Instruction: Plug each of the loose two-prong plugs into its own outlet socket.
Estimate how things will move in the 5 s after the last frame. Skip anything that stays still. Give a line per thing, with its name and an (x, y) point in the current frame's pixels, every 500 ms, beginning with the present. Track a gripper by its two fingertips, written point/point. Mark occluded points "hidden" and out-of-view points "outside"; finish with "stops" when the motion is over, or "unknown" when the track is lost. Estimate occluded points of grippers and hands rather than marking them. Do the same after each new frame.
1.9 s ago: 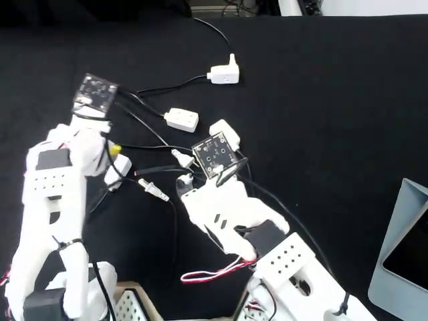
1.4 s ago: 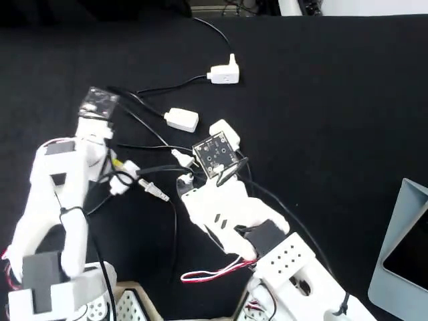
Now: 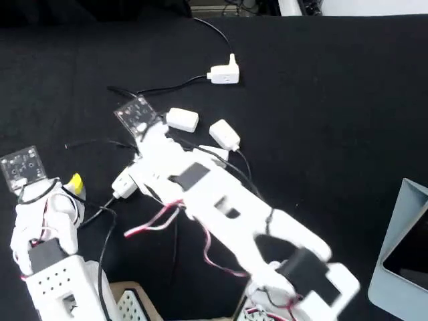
white outlet socket with black cord: (126, 182) (126, 183) (126, 183) (127, 182) (128, 182) (133, 173) (171, 140) (228, 96) (255, 81) hidden (255, 74)
white two-prong plug with black cord: hidden hidden hidden hidden hidden hidden hidden hidden (263, 66) hidden (253, 61)
right gripper: (134, 164)/(150, 148) (129, 168)/(145, 155) (127, 171)/(141, 160) (131, 171)/(143, 162) (133, 171)/(143, 164) (140, 161)/(148, 154) (180, 131)/(189, 126) (241, 93)/(251, 90) (265, 75)/(278, 74) (244, 82)/(263, 78) (193, 129)/(213, 119)

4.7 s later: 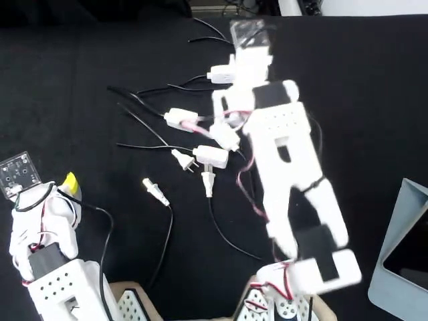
right gripper: (231, 87)/(253, 82) (186, 138)/(206, 127) (178, 151)/(197, 139) (172, 162)/(190, 149) (174, 164)/(191, 151) (176, 163)/(191, 151) (175, 163)/(187, 153) (174, 166)/(183, 158) (173, 168)/(181, 162) (175, 170)/(183, 163) (178, 169)/(187, 163)

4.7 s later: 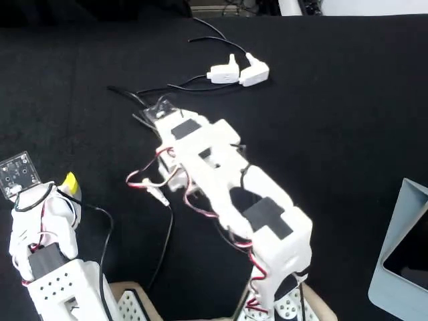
white two-prong plug with black cord: hidden hidden (189, 161) (187, 157) (172, 167) hidden (189, 181) hidden hidden hidden hidden
left gripper: (35, 184)/(71, 173) (38, 182)/(74, 172) (41, 181)/(78, 171) (62, 167)/(100, 160) (96, 150)/(133, 147) (123, 152)/(159, 156) (132, 157)/(169, 165) (113, 146)/(150, 152) (131, 125)/(156, 144) (149, 116)/(168, 140) (164, 111)/(180, 136)
right gripper: (176, 171)/(184, 164) (180, 169)/(188, 162) (184, 167)/(193, 160) (184, 163)/(192, 156) (170, 172)/(178, 165) (165, 186)/(173, 178) (177, 187)/(186, 179) (220, 163)/(230, 159) (236, 156)/(246, 153) stops

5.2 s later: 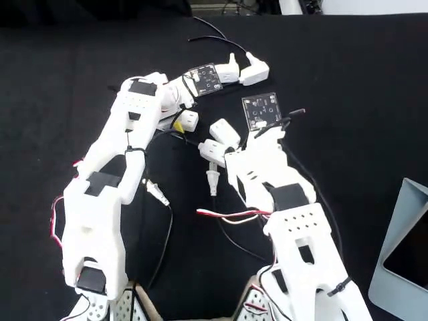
white outlet socket with black cord: (182, 120) (182, 120) hidden hidden hidden (182, 101) (170, 103) (162, 110) stops
left gripper: (171, 108)/(185, 134) (175, 111)/(187, 134) (163, 119)/(167, 127) (150, 125)/(155, 132) (138, 114)/(147, 123) (129, 109)/(138, 118) (124, 124)/(129, 128) (115, 154)/(120, 158) (100, 178)/(106, 184) (99, 182)/(113, 195) (113, 166)/(130, 177)

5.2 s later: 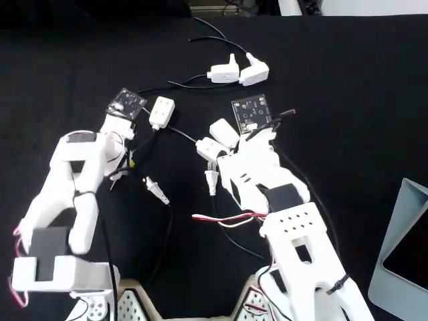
white outlet socket with black cord: (161, 113) (161, 116) (155, 129) (144, 152) (136, 157) (127, 162) (125, 164) (125, 164) stops
left gripper: (117, 159)/(133, 166) (118, 161)/(124, 164) (111, 170)/(117, 174) (94, 182)/(101, 185) (90, 191)/(97, 191) (86, 201)/(92, 197) (87, 205)/(93, 200) (89, 207)/(95, 201) stops
right gripper: (231, 158)/(241, 154) (231, 158)/(241, 154) (231, 158)/(241, 154) (225, 157)/(235, 154) (194, 155)/(203, 150) (162, 154)/(171, 147) (141, 152)/(150, 145) (127, 152)/(135, 144) (128, 154)/(136, 146) (129, 156)/(137, 148) (130, 159)/(138, 151)

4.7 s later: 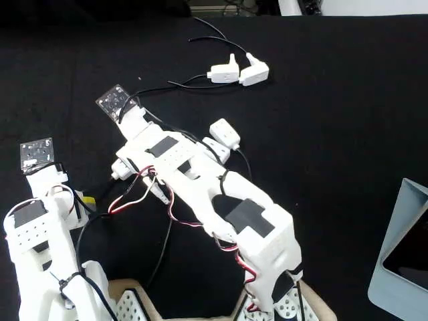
white outlet socket with black cord: (126, 165) (127, 167) (136, 171) (133, 171) (134, 172) (133, 169) (128, 163) (125, 160) stops
left gripper: (90, 207)/(96, 202) (91, 208)/(96, 203) (91, 208)/(97, 203) (91, 208)/(97, 203) (91, 208)/(97, 203) (91, 208)/(97, 203) (91, 208)/(97, 203) (90, 207)/(96, 202) (87, 205)/(95, 200) (85, 203)/(93, 198) (93, 183)/(110, 183)
right gripper: (130, 156)/(138, 149) (130, 159)/(138, 151) (134, 156)/(142, 149) (136, 160)/(144, 152) (140, 158)/(148, 150) (136, 154)/(144, 147) (124, 150)/(132, 143) (120, 150)/(129, 142) (119, 152)/(132, 139) (117, 153)/(135, 137) (170, 152)/(191, 141)

